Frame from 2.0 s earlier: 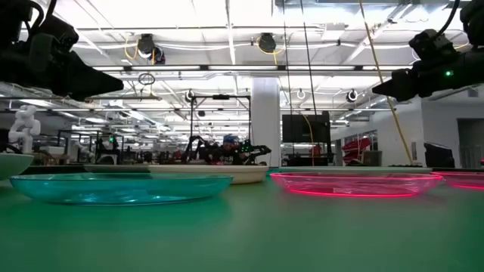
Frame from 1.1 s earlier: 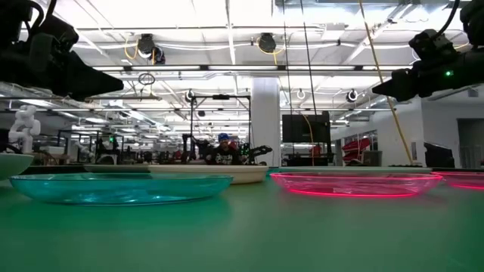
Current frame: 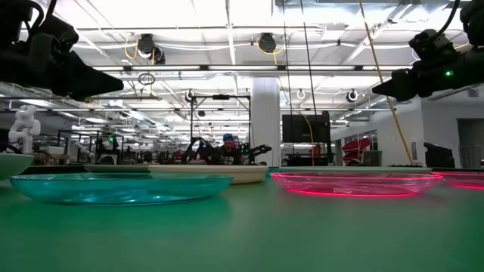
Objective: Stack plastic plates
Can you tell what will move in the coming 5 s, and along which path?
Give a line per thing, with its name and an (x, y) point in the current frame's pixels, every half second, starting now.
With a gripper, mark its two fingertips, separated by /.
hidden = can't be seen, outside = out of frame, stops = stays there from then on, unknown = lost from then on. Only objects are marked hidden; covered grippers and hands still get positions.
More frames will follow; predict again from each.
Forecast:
robot's left gripper: (123, 86)/(121, 84) (123, 86)/(121, 84) (123, 86)/(121, 84) (123, 86)/(121, 83) (117, 17)/(114, 8) (154, 6)/outside (172, 57)/(174, 55) (199, 84)/(200, 83) (235, 84)/(238, 81) (261, 94)/(264, 91) (291, 115)/(295, 113)
robot's right gripper: (374, 97)/(382, 94) (374, 97)/(382, 94) (374, 97)/(382, 94) (374, 97)/(382, 94) (369, 69)/(375, 79) (357, 36)/(363, 43) (356, 25)/(363, 31) (356, 26)/(364, 30) (355, 27)/(363, 32) stops

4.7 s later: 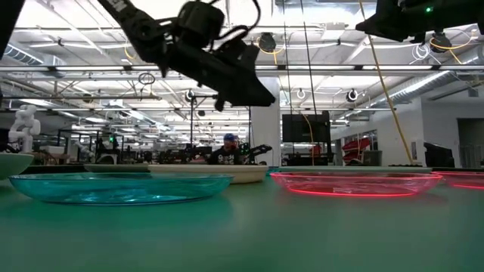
robot's left gripper: (273, 104)/(276, 100) (295, 123)/(299, 122) (282, 138)/(286, 137) (277, 150)/(282, 149) (270, 158)/(276, 155) (274, 156)/(281, 152) (280, 149)/(286, 144) (274, 147)/(280, 144) (270, 148)/(273, 147) (268, 163)/(281, 157) (271, 171)/(283, 165)
robot's right gripper: (355, 28)/(363, 32) (354, 32)/(362, 35) (354, 39)/(361, 39) (353, 45)/(360, 45) stops

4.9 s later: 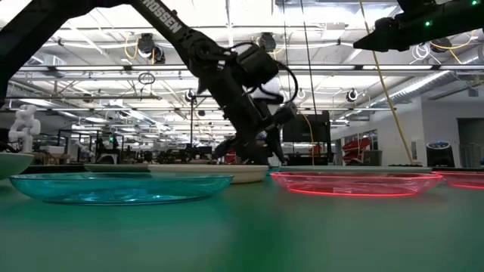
pale green plate: (355, 172) (355, 172) (355, 172) (355, 172) (368, 168) (367, 159) (334, 119) (205, 132) (160, 129) (154, 142) (150, 165)
translucent pink plate: (467, 180) (467, 180) (467, 180) (467, 180) (473, 178) (479, 180) stops
robot's left gripper: (270, 169)/(282, 163) (275, 169)/(288, 162) (279, 175)/(291, 168) (283, 173)/(290, 169) (288, 166)/(289, 165) (291, 155)/(292, 155) (269, 115)/(270, 114) (182, 94)/(182, 94) (138, 103)/(139, 103) (129, 113)/(131, 114) (126, 112)/(131, 114)
robot's right gripper: (353, 46)/(360, 46) (353, 46)/(360, 46) (353, 46)/(360, 46) (353, 47)/(360, 46) (353, 47)/(360, 46) (355, 50)/(362, 49) (356, 54)/(365, 53) stops

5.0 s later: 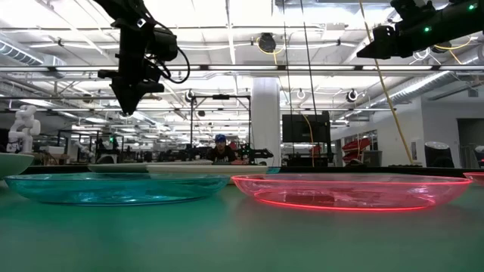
robot's left gripper: (126, 112)/(131, 114) (155, 130)/(157, 131) (160, 153)/(163, 154) (137, 164)/(140, 165) (121, 168)/(124, 171) (120, 169)/(123, 171) (110, 170)/(113, 173) (153, 119)/(156, 120) (172, 49)/(174, 48) (154, 63)/(157, 63) (150, 69)/(152, 70)
robot's right gripper: (356, 55)/(365, 54) (356, 55)/(365, 54) (356, 53)/(365, 53) (356, 53)/(365, 53) (356, 54)/(365, 53) (356, 54)/(365, 53) (356, 54)/(365, 53) (342, 38)/(348, 44) (288, 66)/(294, 70) (253, 78)/(258, 83) (247, 94)/(252, 98)

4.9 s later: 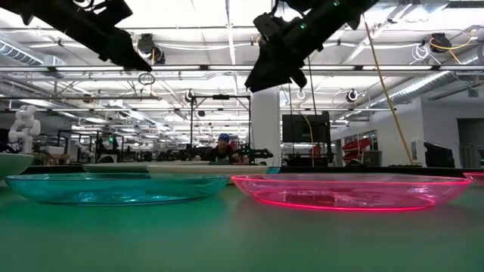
beige plate: (208, 175) (208, 175) (208, 175) (210, 175) (213, 156) (202, 122) (176, 108) (162, 120) (156, 149) (153, 159) (150, 161)
robot's left gripper: (150, 69)/(152, 70) (150, 69)/(152, 70) (150, 69)/(152, 70) (150, 69)/(152, 70) (150, 69)/(152, 70) (154, 60)/(156, 60) (145, 51)/(148, 52) (133, 46)/(137, 45) (133, 46)/(137, 46) (132, 51)/(136, 51) (121, 99)/(124, 98)
robot's right gripper: (244, 87)/(249, 91) (264, 136)/(273, 139) (246, 163)/(259, 168) (250, 178)/(256, 180) (252, 164)/(253, 165) (231, 113)/(231, 113) (200, 95)/(200, 95) (188, 123)/(188, 124) (186, 146)/(186, 146) (186, 146)/(192, 148) (217, 148)/(220, 147)

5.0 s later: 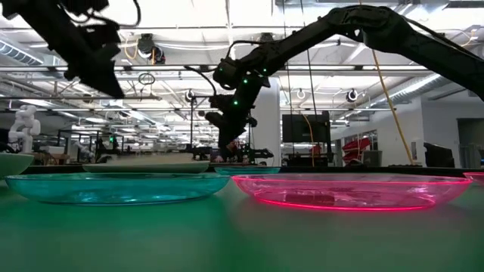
robot's left gripper: (121, 99)/(124, 98) (108, 119)/(112, 118) (109, 108)/(112, 103) (68, 96)/(67, 88) (55, 98)/(52, 92) (64, 98)/(61, 93) (66, 101)/(63, 97) (67, 101)/(64, 98) (67, 102)/(63, 98) stops
robot's right gripper: (217, 148)/(220, 147) (206, 147)/(206, 147) (208, 112)/(208, 113) (177, 118)/(177, 118) (181, 135)/(184, 135) (191, 143)/(195, 144) (185, 143)/(193, 147) (187, 150)/(196, 154) (187, 151)/(197, 153) (183, 166)/(193, 168) (180, 163)/(181, 164)

